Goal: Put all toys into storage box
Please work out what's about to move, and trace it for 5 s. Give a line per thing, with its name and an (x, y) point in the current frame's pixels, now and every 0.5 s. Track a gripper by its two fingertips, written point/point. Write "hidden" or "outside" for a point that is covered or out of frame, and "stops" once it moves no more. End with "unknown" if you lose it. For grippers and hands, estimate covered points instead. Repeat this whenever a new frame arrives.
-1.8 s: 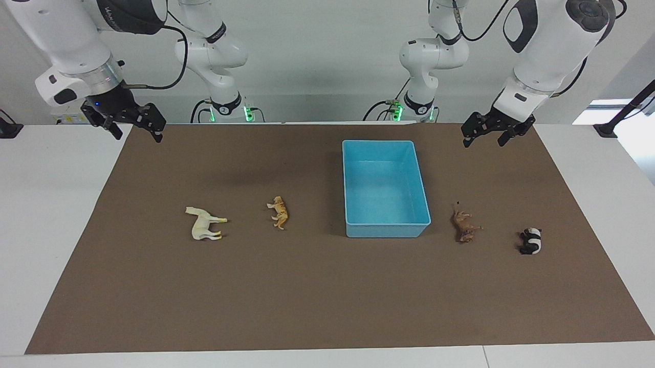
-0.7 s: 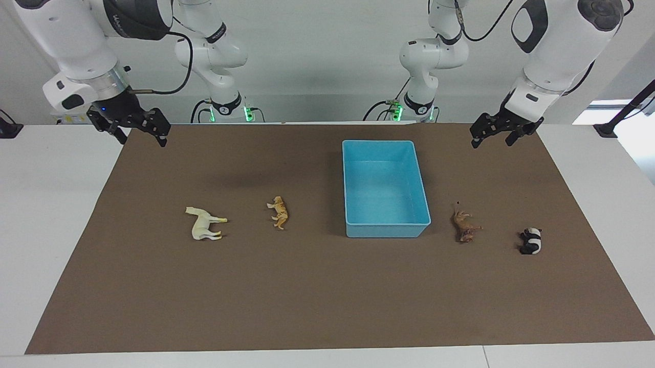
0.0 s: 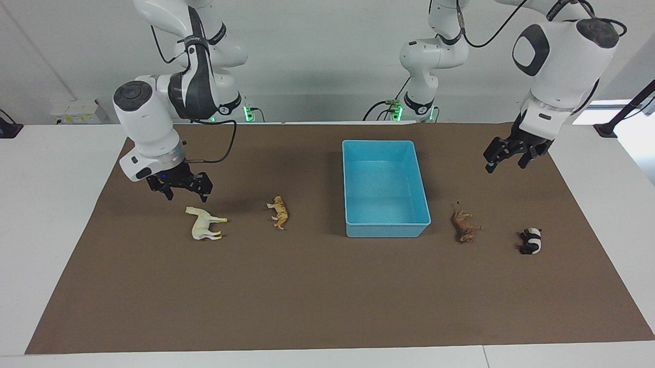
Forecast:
cream toy horse: (205, 224) (205, 224) (204, 224) (203, 224) (203, 224) (202, 224) (199, 227) (198, 228) (198, 227) (203, 224) (233, 201)
brown toy lion: (465, 225) (465, 225) (465, 225) (465, 225) (465, 225) (467, 227) (470, 225) (443, 207) (379, 200) (369, 195) (369, 195)
robot's left gripper: (491, 170)/(521, 165) (484, 219)/(513, 214) (474, 232)/(501, 228) (466, 234)/(493, 230) (458, 231)/(484, 228) (454, 231)/(478, 227) (462, 230)/(479, 227) (442, 209)/(459, 202) (389, 201)/(414, 190) (484, 212)/(512, 205) (528, 231)/(559, 227)
robot's right gripper: (172, 199)/(203, 201) (179, 216)/(210, 214) (185, 223)/(215, 218) (188, 229)/(217, 223) (188, 229)/(217, 223) (188, 231)/(217, 222) (184, 235)/(213, 225) (181, 237)/(212, 232) (182, 239)/(205, 239) (189, 240)/(203, 239) (220, 217)/(235, 218)

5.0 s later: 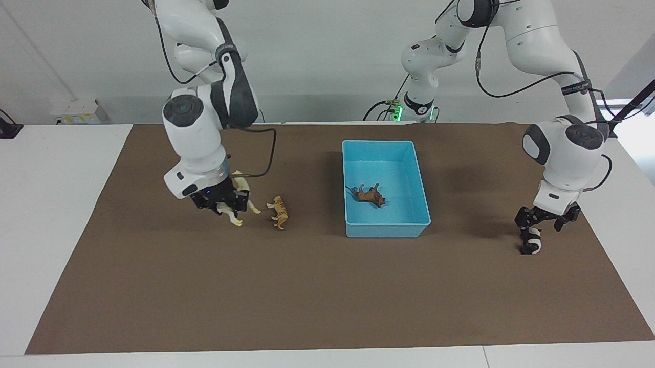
cream toy horse: (233, 201) (363, 165) (384, 175) (392, 179) stops
orange toy tiger: (278, 212) (278, 212) (278, 212) (278, 212) (278, 212) (279, 213) (279, 214) (291, 203) (348, 189) (378, 183) (378, 182)
brown toy lion: (369, 195) (369, 196) (362, 201) (359, 203) stops
black and white toy panda: (530, 241) (530, 241) (530, 241) (528, 238) (505, 221) (442, 209) (380, 205) stops
robot's left gripper: (528, 231)/(559, 227) (521, 244)/(552, 241) (519, 248)/(549, 245) (524, 249)/(542, 246) (516, 241)/(532, 237) (441, 210)/(453, 201) (398, 199)/(422, 184) (452, 161)/(480, 151) (469, 143)/(500, 136) (472, 142)/(505, 138) (474, 140)/(506, 138)
robot's right gripper: (220, 217)/(235, 218) (354, 179)/(368, 179) (371, 170)/(395, 173) (311, 189)/(342, 193) (264, 219)/(293, 217) (265, 217)/(292, 212) (272, 218)/(286, 216) (279, 214)/(289, 213) (366, 172)/(377, 171) (363, 165)/(392, 166) (292, 177)/(327, 177)

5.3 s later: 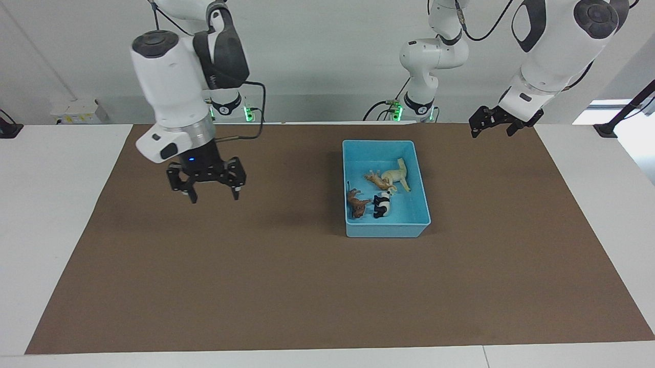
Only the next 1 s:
robot's right gripper: (197, 201)/(235, 198) (147, 162)/(183, 164) (141, 134)/(177, 136)

